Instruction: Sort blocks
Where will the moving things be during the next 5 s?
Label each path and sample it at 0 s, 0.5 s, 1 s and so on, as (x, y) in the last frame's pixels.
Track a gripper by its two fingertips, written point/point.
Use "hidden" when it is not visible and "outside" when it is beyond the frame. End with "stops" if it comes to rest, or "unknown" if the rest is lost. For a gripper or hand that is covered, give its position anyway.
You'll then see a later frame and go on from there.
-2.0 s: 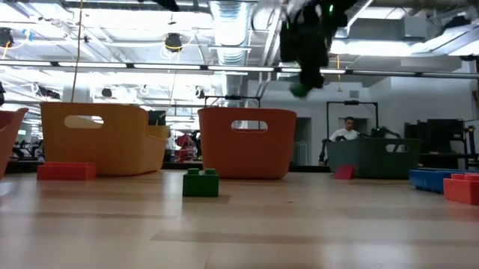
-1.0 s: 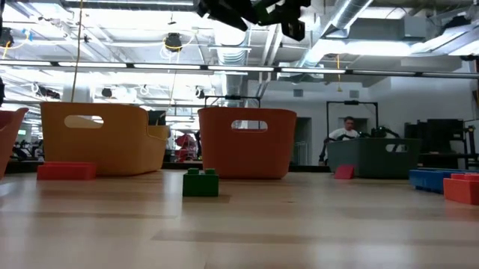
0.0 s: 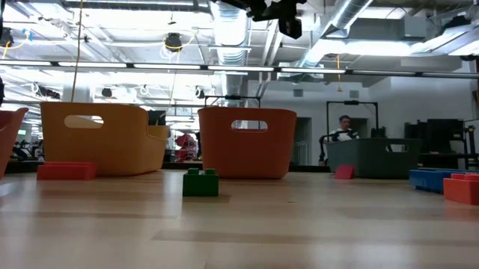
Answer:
green block: (258, 7) (239, 15) hidden hidden hidden hidden hidden hidden hidden hidden hidden
green block: (201, 184) (201, 184) (201, 184) (201, 184) (201, 184) (201, 184) (201, 180) (205, 169) (209, 168) (175, 92) (75, 7)
robot's left gripper: (260, 11)/(264, 9) (244, 18)/(248, 14) outside outside outside (194, 69)/(213, 44) (227, 132)/(231, 125) (210, 178)/(208, 183) (205, 189)/(202, 196) (195, 97)/(195, 90) outside
robot's right gripper: (252, 2)/(254, 18) outside/(293, 15) (311, 13)/(314, 27) (314, 6)/(313, 20) outside/(319, 8) (346, 13)/(342, 32) outside/(365, 17) outside/(371, 19) (374, 0)/(371, 18) (370, 5)/(368, 21) (359, 7)/(356, 22)

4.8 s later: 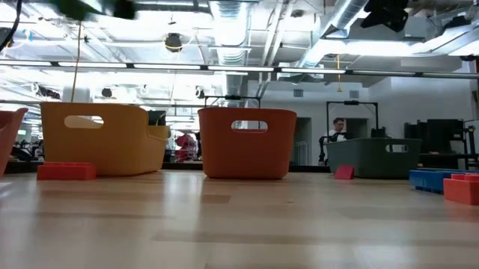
long red block: (67, 171) (67, 171) (67, 171) (67, 171) (67, 171) (67, 171) (67, 171) (67, 171) (67, 171) (73, 172) (114, 173)
robot's left gripper: (53, 12)/outside outside outside (62, 88)/(62, 64) (82, 139)/(64, 135) (65, 141)/(43, 135) (61, 113)/(39, 105) (107, 107)/(81, 100) (98, 147)/(73, 143) (77, 160)/(51, 156) (128, 162)/(105, 162)
robot's right gripper: (363, 11)/(361, 26) (363, 1)/(359, 18) (360, 4)/(357, 20) (341, 11)/(341, 27) (333, 14)/(333, 31) (331, 15)/(332, 31) (330, 18)/(331, 33) (327, 15)/(328, 31) stops

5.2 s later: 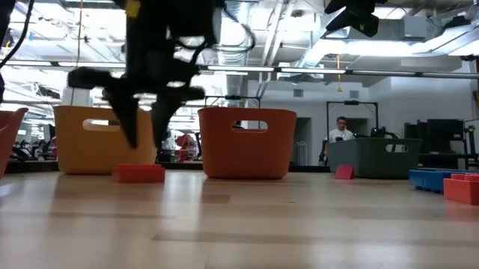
long red block: (139, 173) (139, 173) (139, 173) (140, 174) (142, 174) (147, 175) (152, 176) (151, 176) (149, 176) (158, 164) (232, 39)
robot's left gripper: (151, 147)/(130, 147) (144, 128)/(145, 121) (150, 134)/(161, 132) (132, 156)/(138, 157) (130, 169)/(138, 171) (130, 156)/(131, 156) (137, 138)/(150, 131) (136, 153)/(172, 146) (124, 179)/(155, 180) (146, 169)/(159, 167) (230, 51)/(238, 39)
robot's right gripper: (325, 12)/(327, 28) (325, 11)/(326, 28) (326, 9)/(327, 26) (328, 6)/(328, 23) (328, 6)/(328, 23) (328, 6)/(328, 23) (328, 6)/(328, 23) (329, 6)/(327, 23) (331, 6)/(330, 23) (332, 6)/(330, 24) outside/(324, 8)

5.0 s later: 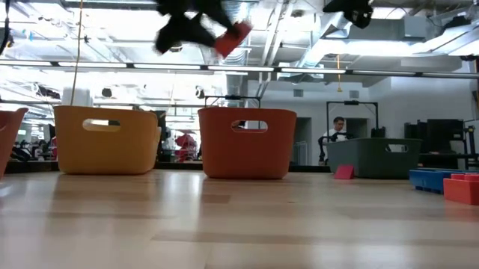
long red block: (232, 39) hidden hidden hidden hidden hidden hidden hidden (362, 120) hidden hidden
robot's left gripper: (230, 51)/(238, 39) outside outside outside outside outside outside (260, 27)/outside (251, 39)/(255, 14) (211, 35)/(215, 14) (204, 22)/(203, 5)
robot's right gripper: outside/(324, 8) outside outside outside outside outside outside (304, 18)/(300, 21) (350, 104)/(352, 104) (371, 128)/(376, 128) (385, 70)/(399, 82)

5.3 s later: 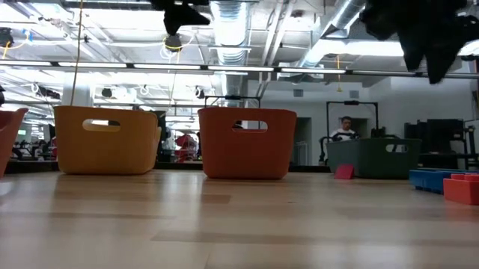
long blue block: (439, 181) (440, 181) (442, 180) (440, 180) (426, 180) (413, 180) (409, 180) (407, 178) (394, 171) (377, 119) (377, 92)
robot's left gripper: (210, 22)/(208, 5) outside outside outside outside outside outside outside outside outside outside
robot's right gripper: (413, 71)/(436, 83) (409, 137)/(426, 139) (405, 164)/(429, 162) (404, 163)/(427, 165) (443, 171)/(462, 167) (391, 163)/(409, 165) (386, 165)/(404, 167) (388, 178)/(406, 179) (379, 172)/(390, 174) (366, 123)/(373, 127) (365, 91)/(372, 94)

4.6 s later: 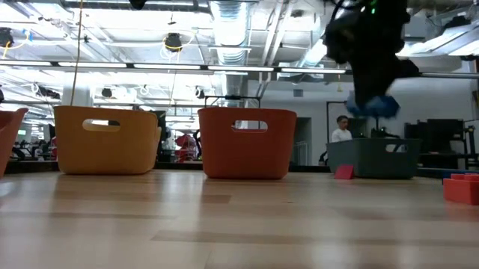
long blue block: (373, 106) (376, 94) (369, 100) (369, 94) (368, 93) (375, 88) (375, 88) (362, 84) hidden hidden hidden
robot's left gripper: outside (205, 3)/outside (287, 35)/(295, 23) (329, 75)/(341, 66) (333, 80)/(348, 75) (340, 83)/(353, 77) (342, 73)/(353, 62) (344, 73)/(355, 61) (337, 80)/(348, 72) (327, 76)/(337, 67) (295, 52)/(303, 45)
robot's right gripper: (361, 105)/(368, 110) (366, 96)/(373, 98) (358, 102)/(367, 104) (352, 85)/(360, 90) (352, 90)/(361, 96) (354, 87)/(363, 94) (375, 85)/(376, 87) (354, 83)/(354, 81) (359, 66)/(360, 63) (370, 78)/(372, 79) (375, 110)/(380, 111)

